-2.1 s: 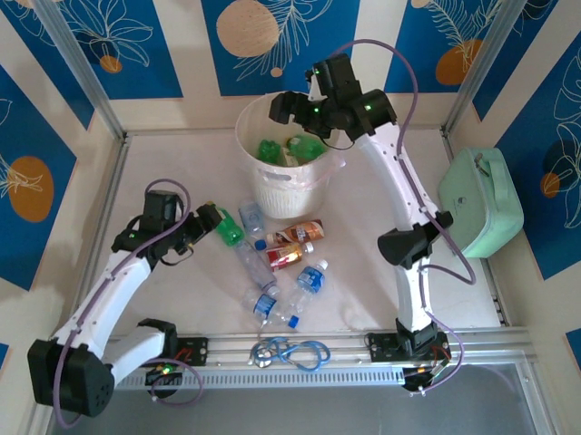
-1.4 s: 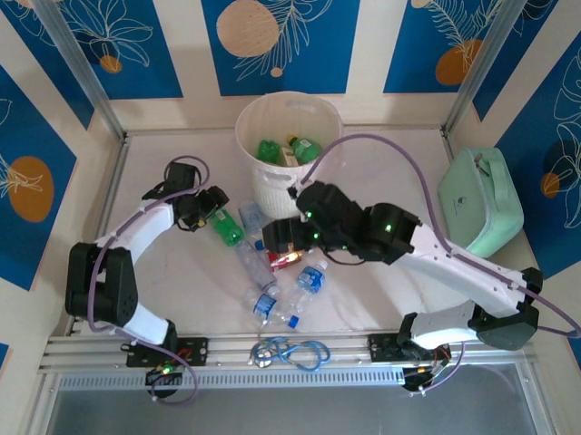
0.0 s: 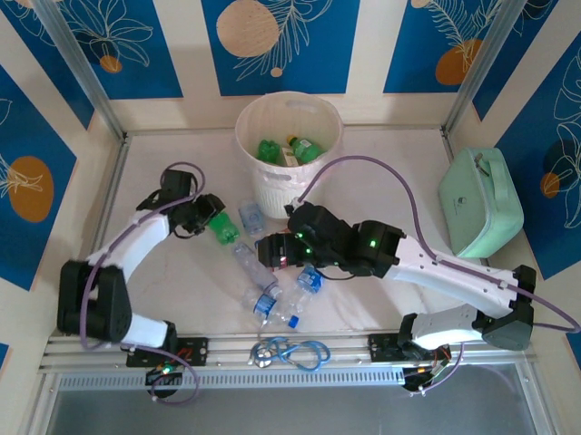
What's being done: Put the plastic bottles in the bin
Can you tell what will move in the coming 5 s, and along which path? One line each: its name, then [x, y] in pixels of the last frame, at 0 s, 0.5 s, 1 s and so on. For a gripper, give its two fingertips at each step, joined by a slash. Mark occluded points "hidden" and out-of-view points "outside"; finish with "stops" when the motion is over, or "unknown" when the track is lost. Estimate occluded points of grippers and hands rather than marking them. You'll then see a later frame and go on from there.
green bottle with yellow cap: [220, 224] [222, 208] [229, 209] [234, 207] [239, 206] [246, 209] [243, 217] [236, 222] [238, 205] [240, 169] [259, 113]
robot's left gripper: [208, 221]/[220, 210] [214, 207]/[218, 192] [226, 208]/[227, 194] [231, 207]/[232, 192] [232, 210]/[233, 190] [215, 196]/[224, 179] [225, 207]/[230, 195] [226, 203]/[229, 196] [224, 196]/[226, 189] [220, 154]/[222, 146] [233, 92]/[235, 83]
robot's right gripper: [265, 249]/[294, 246] [243, 234]/[271, 234] [233, 230]/[259, 231] [230, 228]/[249, 228] [234, 228]/[251, 228] [251, 236]/[267, 236] [244, 246]/[260, 243] [241, 250]/[256, 246] [275, 236]/[300, 233] [353, 242]/[378, 260] [351, 248]/[374, 267]

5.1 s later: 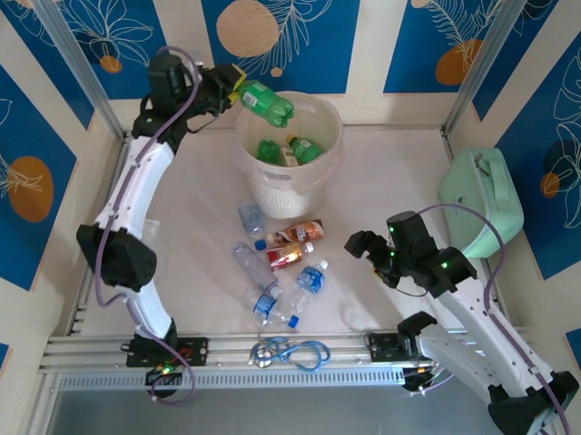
green bottle with yellow cap: [263, 101] [299, 121] [297, 133] [296, 144] [295, 153] stops
blue-label bottle with white cap: [307, 285] [307, 285] [307, 285] [307, 285] [307, 285] [308, 285] [309, 284] [309, 278] [308, 250] [307, 222] [306, 206]
robot's left gripper: [243, 85]/[245, 76] [278, 102]/[284, 95] [270, 108]/[288, 91] [209, 113]/[235, 98] [206, 225]/[229, 211] [215, 242]/[231, 230] [217, 246]/[232, 235] [217, 245]/[233, 233] [241, 227]/[252, 213] [284, 225]/[287, 210] [294, 221]/[294, 210]
robot's right gripper: [350, 248]/[374, 268] [348, 249]/[372, 269] [342, 254]/[367, 272] [321, 268]/[350, 281] [311, 265]/[335, 279] [303, 270]/[327, 285] [305, 273]/[324, 285] [310, 263]/[326, 274] [322, 222]/[332, 233] [315, 190]/[322, 201] [310, 186]/[315, 197]

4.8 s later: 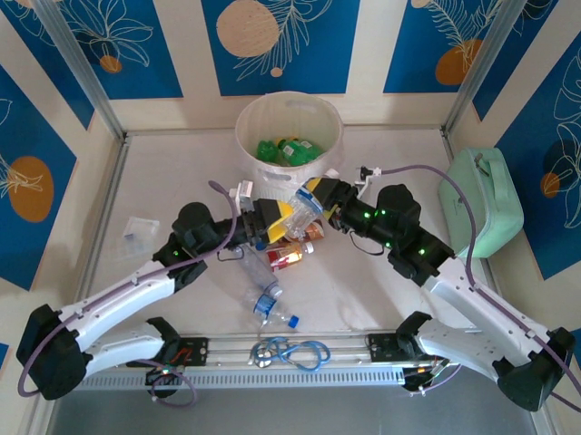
blue-label bottle with white cap: [306, 206] [306, 207] [304, 198] [294, 151] [277, 86] [280, 115] [262, 150] stops
robot's left gripper: [291, 223]/[292, 211] [296, 222]/[295, 211] [296, 221]/[295, 212] [293, 204]/[291, 195] [263, 106]/[267, 96] [263, 129]/[275, 118] [240, 129]/[263, 116] [186, 182]/[208, 168] [209, 247]/[227, 230] [229, 251]/[245, 237] [233, 259]/[250, 246]
robot's right gripper: [310, 185]/[316, 197] [310, 187]/[315, 199] [311, 188]/[316, 200] [333, 192]/[346, 212] [367, 222]/[381, 242] [368, 227]/[383, 247] [364, 227]/[381, 247] [342, 236]/[363, 250] [315, 245]/[341, 255] [305, 248]/[332, 256] [303, 249]/[331, 257]

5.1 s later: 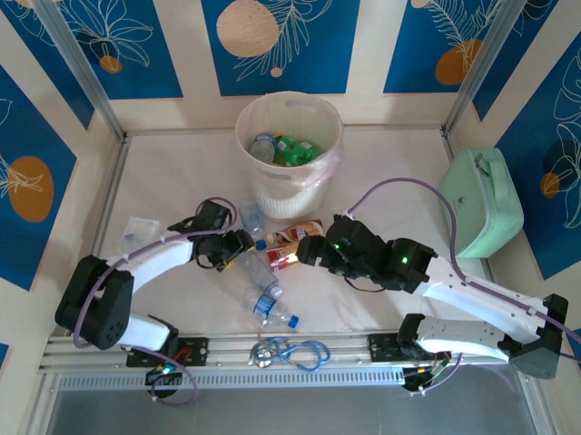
clear unlabelled bottle with white cap: [255, 268] [256, 270] [256, 266] [255, 249] [258, 242] [260, 237] [261, 233] [275, 182] [289, 132] [306, 128] [316, 139]
robot's left gripper: [234, 261]/[251, 248] [239, 262]/[253, 251] [240, 256]/[252, 246] [238, 237]/[247, 226] [240, 230]/[246, 216] [241, 225]/[246, 212] [240, 230]/[248, 206] [211, 214]/[228, 193] [208, 238]/[228, 217] [209, 248]/[228, 229] [210, 249]/[229, 231]
robot's right gripper: [303, 250]/[331, 257] [303, 248]/[330, 256] [302, 249]/[330, 256] [283, 256]/[305, 256] [275, 263]/[290, 262] [272, 262]/[284, 261] [274, 259]/[282, 258] [286, 200]/[294, 200] [304, 140]/[312, 142] [309, 126]/[323, 130] [309, 125]/[329, 130]

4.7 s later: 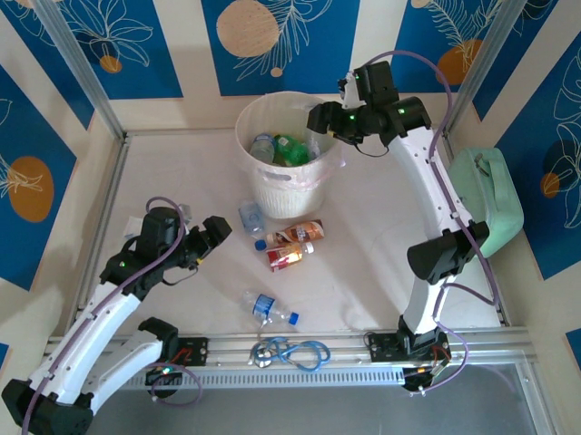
blue-label bottle with blue cap: [269, 308] [269, 308] [269, 308] [269, 308] [269, 308] [270, 309] [262, 288] [255, 267] [251, 247] [256, 240] [258, 237]
robot's left gripper: [209, 247]/[228, 228] [210, 252]/[228, 234] [212, 270]/[229, 250] [222, 296]/[243, 278] [233, 308]/[257, 290] [241, 307]/[262, 286] [245, 308]/[261, 293] [247, 281]/[260, 266] [234, 240]/[243, 226] [242, 227]/[250, 214] [243, 225]/[250, 212]
robot's right gripper: [311, 125]/[330, 132] [302, 134]/[324, 136] [291, 208]/[312, 203] [310, 254]/[333, 253] [316, 249]/[339, 251] [322, 250]/[346, 252] [325, 248]/[347, 251] [318, 247]/[340, 248] [284, 253]/[300, 252] [272, 258]/[285, 256] [273, 256]/[280, 255]

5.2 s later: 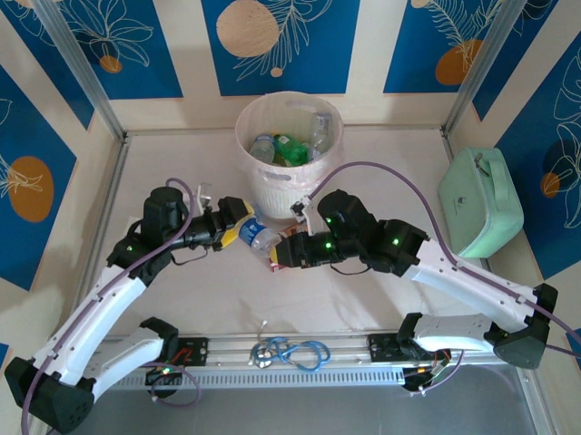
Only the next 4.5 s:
blue-label bottle with blue cap: [259, 237] [257, 218] [275, 140] [268, 136] [282, 140] stops
robot's left gripper: [240, 228]/[251, 210] [212, 224]/[231, 206] [207, 238]/[229, 221] [206, 241]/[228, 225] [206, 242]/[228, 226] [209, 245]/[230, 229] [219, 247]/[240, 233] [234, 241]/[258, 231] [240, 238]/[263, 229] [237, 236]/[259, 228]
robot's right gripper: [274, 255]/[281, 255] [280, 222]/[288, 220] [289, 141]/[297, 143] [274, 140]/[287, 141] [268, 144]/[291, 143] [274, 194]/[298, 188] [319, 251]/[340, 250] [315, 258]/[336, 258] stops

